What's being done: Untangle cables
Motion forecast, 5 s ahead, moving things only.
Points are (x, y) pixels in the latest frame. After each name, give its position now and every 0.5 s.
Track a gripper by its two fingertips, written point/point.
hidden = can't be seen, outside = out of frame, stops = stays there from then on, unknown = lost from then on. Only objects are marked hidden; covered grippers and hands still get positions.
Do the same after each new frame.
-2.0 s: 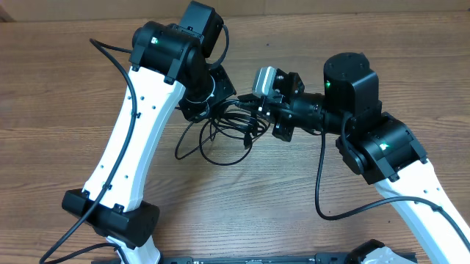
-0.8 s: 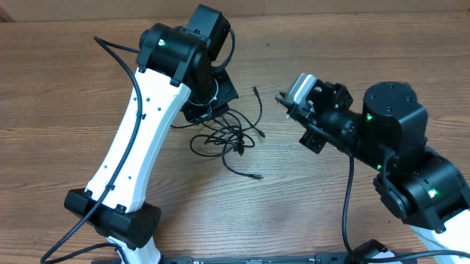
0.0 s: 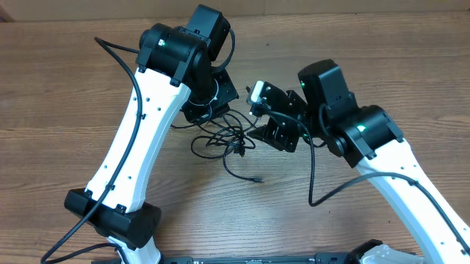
tangled black cables: (227, 136) (227, 136) (226, 136) (226, 137) (224, 138) (223, 138) (221, 135) (221, 139) (219, 147) (216, 157) (215, 161)
robot's left gripper: (223, 113)/(223, 113) (223, 113)/(223, 113) (222, 114)/(223, 114) (226, 115)/(226, 115) (228, 116)/(228, 116) (215, 111)/(215, 111) (212, 109)/(212, 109) (210, 113)/(220, 108) (185, 121)/(225, 104) (175, 160)/(213, 149) (166, 184)/(204, 180)
robot's right gripper: (250, 133)/(257, 113) (238, 133)/(244, 111) (237, 129)/(237, 125) (235, 133)/(237, 124) (236, 133)/(236, 133) (234, 130)/(234, 130) (239, 124)/(239, 124) (246, 159)/(257, 117) (251, 159)/(264, 119) (257, 155)/(281, 124) (268, 146)/(303, 132)

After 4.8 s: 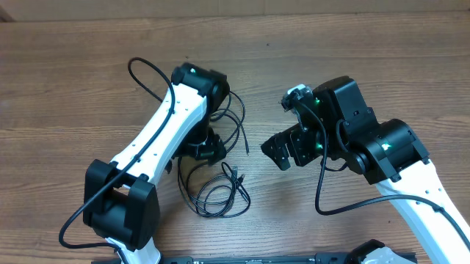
tangled black cables: (214, 163) (216, 159) (218, 154) (220, 150) (222, 140) (212, 127) (206, 122) (208, 121) (207, 122) (204, 126) (201, 129)
robot's left gripper: (169, 172)/(208, 166) (172, 197)/(206, 188) (183, 207)/(207, 194) (199, 196)/(199, 196) (198, 173)/(198, 172) (196, 125)/(197, 125) (192, 122)/(192, 122) (204, 115)/(204, 115) (209, 123)/(209, 123) (210, 124)/(210, 124) (199, 128)/(199, 128)
robot's right gripper: (265, 149)/(298, 131) (266, 145)/(301, 133) (265, 142)/(300, 130) (267, 141)/(298, 131) (264, 138)/(300, 131) (242, 124)/(274, 125) (238, 114)/(265, 129) (222, 121)/(247, 132) (223, 119)/(246, 125) (228, 119)/(248, 124) (216, 122)/(236, 125)

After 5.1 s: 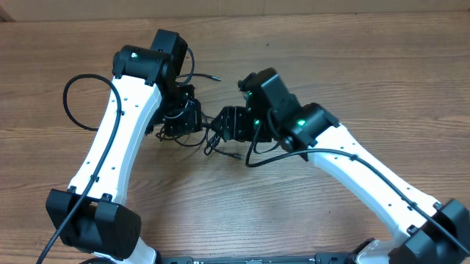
tangled black cables: (201, 129) (202, 126) (206, 132) (219, 128) (224, 123) (227, 118) (223, 115) (212, 117) (198, 121) stops
robot's left gripper: (199, 128)/(199, 128) (199, 131)/(199, 130) (198, 140)/(198, 140) (204, 135)/(204, 134) (206, 123)/(206, 123) (214, 103)/(214, 103) (212, 90)/(213, 90) (192, 111)/(192, 111) (182, 116)/(182, 116) (185, 112)/(186, 112) (191, 112)/(191, 112)
robot's right gripper: (214, 128)/(235, 130) (220, 135)/(232, 137) (248, 131)/(253, 133) (270, 131)/(275, 133) (273, 132)/(283, 137) (272, 133)/(284, 138) (257, 135)/(271, 140) (231, 124)/(256, 130) (219, 125)/(248, 126) (214, 134)/(237, 130) (209, 136)/(225, 135)

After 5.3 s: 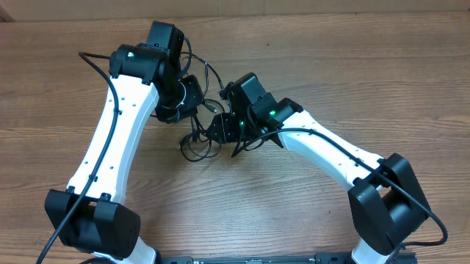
tangled black cables: (201, 123) (201, 125) (204, 121) (207, 117) (209, 116) (208, 121) (207, 125) (206, 127) stops
robot's right gripper: (209, 135)/(222, 134) (214, 138)/(219, 138) (211, 142)/(211, 142) (215, 145)/(215, 145) (215, 121)/(215, 121) (221, 122)/(221, 122) (230, 128)/(251, 131) (231, 134)/(255, 135) (214, 142)/(232, 138) (215, 153)/(224, 150) (219, 149)/(219, 149)

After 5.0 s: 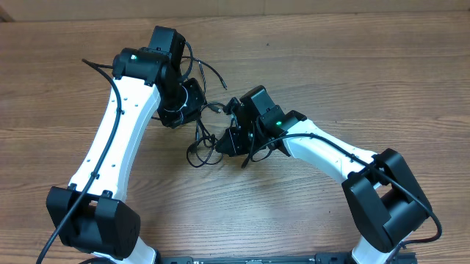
tangled black cables: (203, 128) (204, 126) (204, 124) (205, 123) (206, 120) (208, 119) (208, 122) (208, 125) (183, 112) (163, 104) (152, 113)
robot's left gripper: (198, 116)/(198, 116) (197, 117)/(197, 116) (196, 117)/(197, 117) (195, 119)/(195, 119) (194, 119)/(194, 119) (194, 119)/(194, 119) (193, 120)/(193, 120) (202, 104)/(203, 104) (195, 64)/(195, 63) (150, 57)/(150, 57) (129, 64)/(129, 64)
robot's right gripper: (219, 149)/(219, 149) (215, 149)/(215, 149) (209, 133)/(209, 133) (211, 124)/(211, 124) (210, 105)/(210, 105) (222, 97)/(223, 97) (224, 108)/(244, 122) (212, 133)/(237, 140) (222, 148)/(251, 152) (223, 146)/(253, 151) (238, 132)/(265, 140)

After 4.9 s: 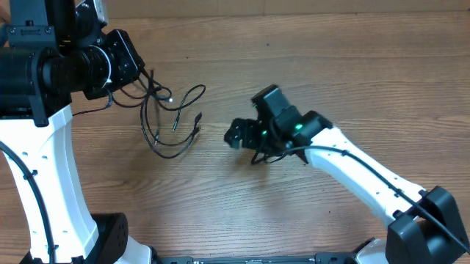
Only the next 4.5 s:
tangled black cables: (162, 113) (114, 112) (165, 140) (175, 143) (175, 143) (175, 143) (175, 142) (174, 137) (173, 130) (173, 133)
robot's left gripper: (140, 64)/(140, 64) (104, 69)/(104, 69) (170, 96)/(210, 99) (166, 106)/(207, 107) (171, 120)/(211, 121) (174, 142)/(207, 139) (194, 137)/(194, 137) (192, 69)/(193, 69) (137, 24)/(137, 24) (123, 43)/(124, 43)
robot's right gripper: (229, 138)/(257, 144) (273, 104)/(296, 117) (279, 101)/(302, 115) (282, 103)/(308, 119) (283, 106)/(311, 120) (286, 108)/(315, 121) (286, 108)/(315, 121) (286, 105)/(314, 118) (278, 99)/(304, 109) (259, 82)/(271, 70)

